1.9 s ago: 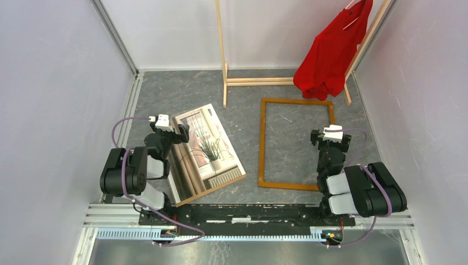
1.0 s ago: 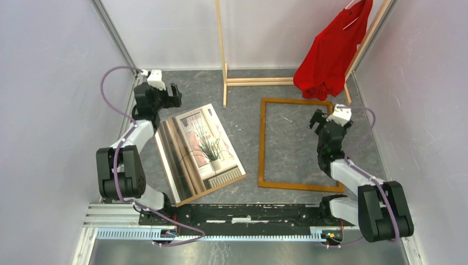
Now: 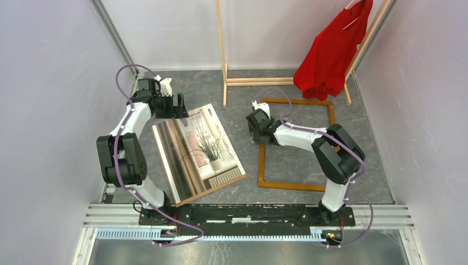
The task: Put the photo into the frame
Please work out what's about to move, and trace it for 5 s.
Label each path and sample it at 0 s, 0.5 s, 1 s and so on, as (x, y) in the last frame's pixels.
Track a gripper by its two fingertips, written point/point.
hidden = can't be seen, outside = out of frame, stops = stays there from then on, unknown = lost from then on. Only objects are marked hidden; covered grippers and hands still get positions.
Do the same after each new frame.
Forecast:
plant photo on backing board: (197, 152) (197, 152) (197, 152) (197, 152) (197, 152) (197, 152) (197, 152) (195, 151) (188, 149) (185, 148) (184, 148)
wooden picture frame: (299, 143) (294, 141) (275, 137) (255, 134) (244, 132) (251, 132) (261, 130) (269, 129) (267, 136) (266, 140) (266, 143)
clear plastic sheet: (197, 151) (197, 151) (197, 151) (197, 151) (197, 151) (197, 151) (197, 151) (195, 150) (188, 148) (185, 147) (184, 147)
robot's left gripper: (172, 115)/(188, 116) (181, 116)/(197, 119) (187, 117)/(202, 121) (197, 110)/(212, 118) (209, 101)/(224, 110) (214, 94)/(232, 101) (229, 88)/(246, 96) (232, 86)/(250, 94) (222, 100)/(239, 111) (208, 112)/(223, 123) (205, 117)/(219, 129)
robot's right gripper: (257, 138)/(269, 136) (257, 139)/(259, 139) (244, 123)/(247, 124) (227, 111)/(230, 112) (227, 111)/(229, 113) (236, 105)/(243, 111) (247, 102)/(261, 101) (275, 98)/(280, 98) (295, 112)/(300, 112) (300, 140)/(304, 140) (302, 145)/(306, 145)

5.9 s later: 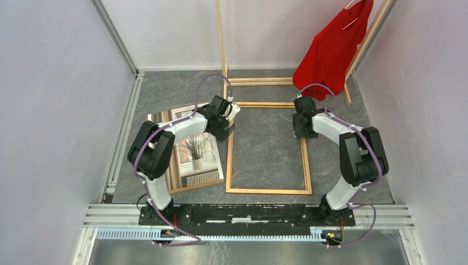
robot's left gripper: (209, 124)/(222, 137) (213, 123)/(226, 135) (190, 96)/(207, 105) (129, 118)/(149, 119) (125, 141)/(142, 141) (131, 140)/(148, 141) (134, 137)/(149, 139) stops
robot's right gripper: (300, 137)/(311, 137) (300, 135)/(310, 135) (283, 111)/(302, 112) (222, 120)/(239, 114) (203, 135)/(218, 131) (206, 136)/(221, 132) (203, 134)/(217, 131) (200, 127)/(213, 126) (197, 132)/(211, 126) (193, 134)/(204, 131) (201, 127)/(215, 125)

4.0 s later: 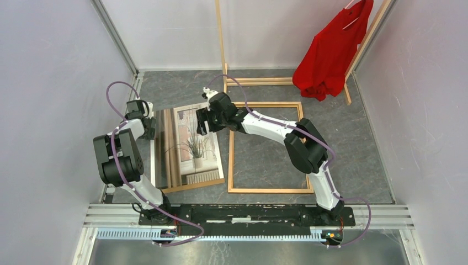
clear plastic sheet: (185, 146) (185, 146) (185, 146) (185, 146) (185, 146) (185, 146) (185, 146) (196, 144) (212, 142) (240, 143) (262, 146)
robot's left gripper: (133, 136)/(148, 138) (132, 136)/(147, 137) (132, 136)/(147, 137) (132, 136)/(147, 137) (133, 136)/(148, 137) (136, 134)/(150, 136) (137, 134)/(150, 136) (137, 134)/(150, 136) (131, 134)/(150, 137) (153, 121)/(171, 129) (179, 123)/(194, 134)
robot's right gripper: (198, 131)/(211, 126) (193, 133)/(204, 129) (199, 129)/(213, 126) (212, 123)/(228, 121) (211, 116)/(225, 117) (208, 115)/(217, 120) (209, 116)/(216, 122) (205, 117)/(211, 121) (213, 119)/(213, 119) (269, 120)/(269, 120) (290, 122)/(290, 122)

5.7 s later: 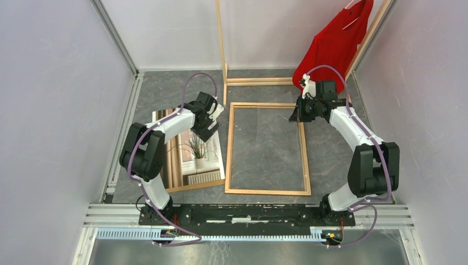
robot's right gripper: (290, 120)/(290, 120) (287, 118)/(287, 118) (285, 119)/(285, 119) (283, 118)/(283, 118) (284, 115)/(284, 115) (284, 113)/(284, 113) (283, 112)/(283, 112) (282, 107)/(282, 107) (284, 110)/(284, 110) (285, 112)/(285, 112) (287, 113)/(287, 113)

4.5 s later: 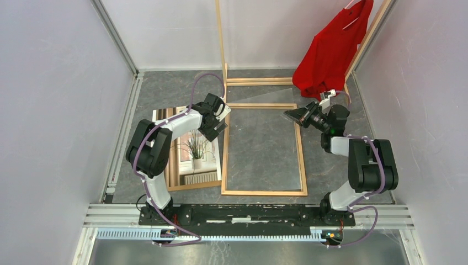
robot's right gripper: (285, 112)/(285, 112) (287, 113)/(287, 113) (288, 113)/(288, 113) (289, 114)/(289, 114) (290, 114)/(290, 114) (289, 120)/(289, 120) (289, 121)/(289, 121) (288, 117)/(288, 117) (286, 113)/(286, 113) (282, 119)/(288, 125) (282, 132)/(289, 138)

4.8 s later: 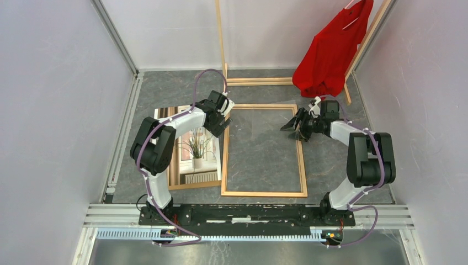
clear plastic sheet: (263, 149) (263, 149) (263, 149) (262, 146) (261, 142) stops
robot's right gripper: (281, 129)/(288, 136) (285, 135)/(288, 137) (286, 134)/(286, 134) (284, 128)/(284, 128) (282, 122)/(282, 122) (281, 122)/(281, 122) (282, 118)/(282, 118) (282, 120)/(282, 120) (283, 119)/(283, 119) (282, 124)/(282, 124) (283, 123)/(283, 123)

